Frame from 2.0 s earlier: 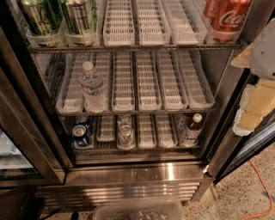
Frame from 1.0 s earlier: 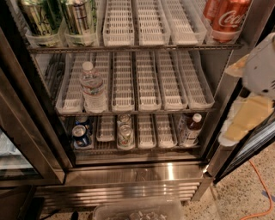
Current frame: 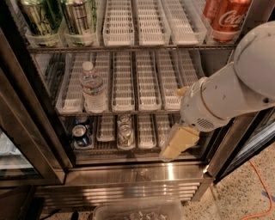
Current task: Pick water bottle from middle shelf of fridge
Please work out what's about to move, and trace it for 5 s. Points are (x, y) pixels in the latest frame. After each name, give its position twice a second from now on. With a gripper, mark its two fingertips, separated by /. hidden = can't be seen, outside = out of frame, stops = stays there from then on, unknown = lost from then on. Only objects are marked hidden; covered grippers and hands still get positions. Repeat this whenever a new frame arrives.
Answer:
robot gripper with yellow fingers: (175, 92)/(164, 159) (175, 93)/(163, 160) (159, 95)/(143, 164) (140, 97)/(120, 166) (125, 98)/(104, 167) (112, 99)/(88, 166) (106, 101)/(72, 163) (100, 104)/(56, 160) (98, 107)/(48, 159) (100, 107)/(48, 156) (102, 107)/(47, 154)

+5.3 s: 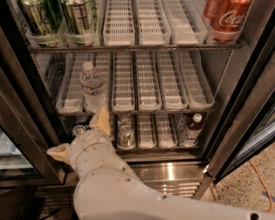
robot gripper with yellow fingers: (103, 107)/(47, 152) (102, 102)/(45, 144) (101, 94)/(43, 133) (108, 88)/(50, 121) (115, 86)/(57, 112) (111, 90)/(62, 110) (109, 90)/(64, 108) (108, 87)/(64, 105) (109, 80)/(65, 97) (107, 80)/(68, 94) (104, 81)/(77, 90)

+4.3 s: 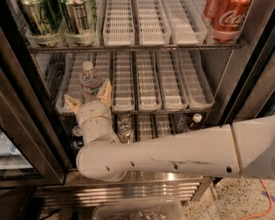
clear plastic water bottle: (93, 88) (92, 88) (91, 88) (90, 88) (87, 88) (81, 83) (80, 82) (97, 88) (128, 86) (143, 82) (152, 79)
robot gripper with yellow fingers: (108, 79)/(65, 95) (105, 80)/(74, 91) (103, 81)/(78, 90) (101, 81)/(78, 89) (98, 78)/(75, 87) (91, 72)/(67, 81) (91, 70)/(64, 79) (110, 79)/(81, 85) (142, 84)/(111, 84) (157, 82)/(129, 79) (164, 79)/(139, 73)

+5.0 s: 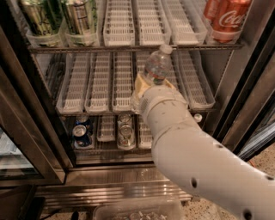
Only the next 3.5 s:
clear plastic water bottle: (152, 79) (152, 77) (154, 81) (157, 89) (159, 101) (158, 111) (147, 125) (139, 137)
robot gripper with yellow fingers: (164, 79)/(139, 73) (165, 77)/(140, 72) (167, 81)/(143, 77) (169, 88)/(146, 85) (170, 99)/(148, 98) (167, 109)/(146, 109) (156, 121)/(135, 123) (148, 131)/(127, 135)

